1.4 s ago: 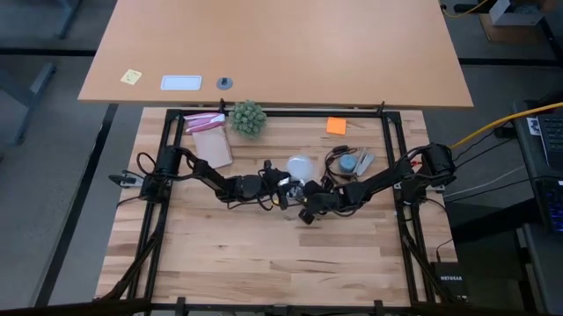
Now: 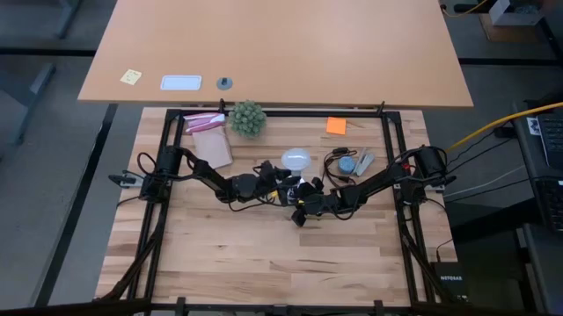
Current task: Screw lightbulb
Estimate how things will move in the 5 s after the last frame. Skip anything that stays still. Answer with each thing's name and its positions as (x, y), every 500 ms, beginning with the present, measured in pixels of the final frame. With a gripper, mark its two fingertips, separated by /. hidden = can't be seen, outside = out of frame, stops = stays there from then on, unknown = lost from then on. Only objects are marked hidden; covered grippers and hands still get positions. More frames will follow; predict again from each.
white light bulb: (296, 164) (288, 163) (279, 164) (270, 169) (267, 174) (263, 174) (258, 175) (250, 177) (242, 182) (235, 194) (236, 209)
robot's left gripper: (298, 171)/(301, 176) (296, 162)/(299, 167) (274, 171)/(279, 176) (263, 177)/(268, 181) (262, 183)/(268, 189) (259, 182)/(267, 190) (247, 182)/(253, 192) (238, 188)/(238, 188) (227, 172)/(227, 172) (227, 172)/(227, 172) (214, 172)/(214, 172)
robot's right gripper: (289, 201)/(292, 197) (293, 201)/(295, 197) (298, 198)/(301, 194) (298, 198)/(300, 194) (298, 198)/(300, 194) (298, 199)/(300, 194) (308, 200)/(310, 195) (334, 185)/(335, 179) (343, 174)/(344, 168) (347, 171)/(347, 171) (351, 179)/(351, 178)

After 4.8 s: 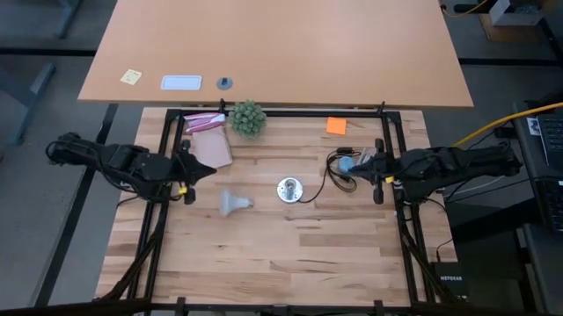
white light bulb: (233, 203) (240, 219) (255, 228) (272, 228) (282, 223) (286, 217) (289, 209) stops
robot's left gripper: (218, 170)/(218, 171) (222, 180)/(222, 181) (225, 186)/(225, 186) (225, 188)/(225, 188) (224, 189)/(224, 189) (223, 186)/(223, 186) (217, 176)/(217, 176) (216, 165)/(216, 165) stops
robot's right gripper: (348, 172)/(348, 170) (345, 186)/(345, 185) (339, 195)/(339, 194) (340, 194)/(340, 193) (340, 194)/(340, 193) (344, 187)/(344, 186) (349, 183)/(349, 182) (349, 172)/(349, 171) (350, 163)/(350, 162) stops

